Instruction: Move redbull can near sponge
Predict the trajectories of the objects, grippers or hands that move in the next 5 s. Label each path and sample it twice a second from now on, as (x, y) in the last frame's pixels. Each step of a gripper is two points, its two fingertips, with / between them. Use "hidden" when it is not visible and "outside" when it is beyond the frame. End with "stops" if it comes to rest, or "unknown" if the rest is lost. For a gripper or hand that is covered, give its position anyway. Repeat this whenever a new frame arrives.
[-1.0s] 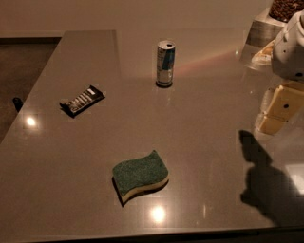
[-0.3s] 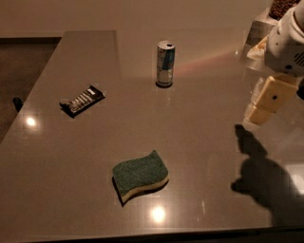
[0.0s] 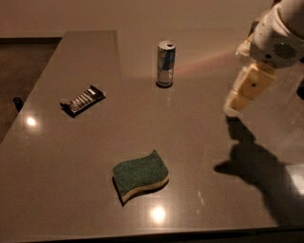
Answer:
redbull can: (165, 64) (165, 64) (165, 64) (165, 64) (165, 64) (165, 64) (165, 64) (164, 63) (161, 65) (163, 83) (164, 95)
robot gripper: (229, 113)/(237, 52) (203, 93)/(220, 41) (178, 76)/(204, 35) (165, 70)/(190, 36) (160, 65)/(180, 39) (159, 61)/(173, 43) (157, 57)/(165, 47) (157, 58)/(164, 46) (154, 62)/(162, 48) (157, 79)/(165, 64) (158, 93)/(166, 75)

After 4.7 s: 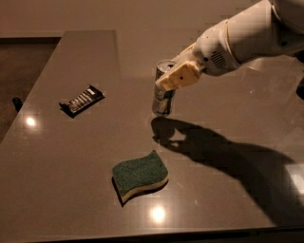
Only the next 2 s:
redbull can: (164, 88) (164, 99) (164, 110) (165, 118) (169, 121)
robot gripper: (158, 85)/(166, 69) (158, 97)/(166, 79) (158, 109)/(166, 89) (159, 119)/(167, 95) (162, 125)/(171, 92)

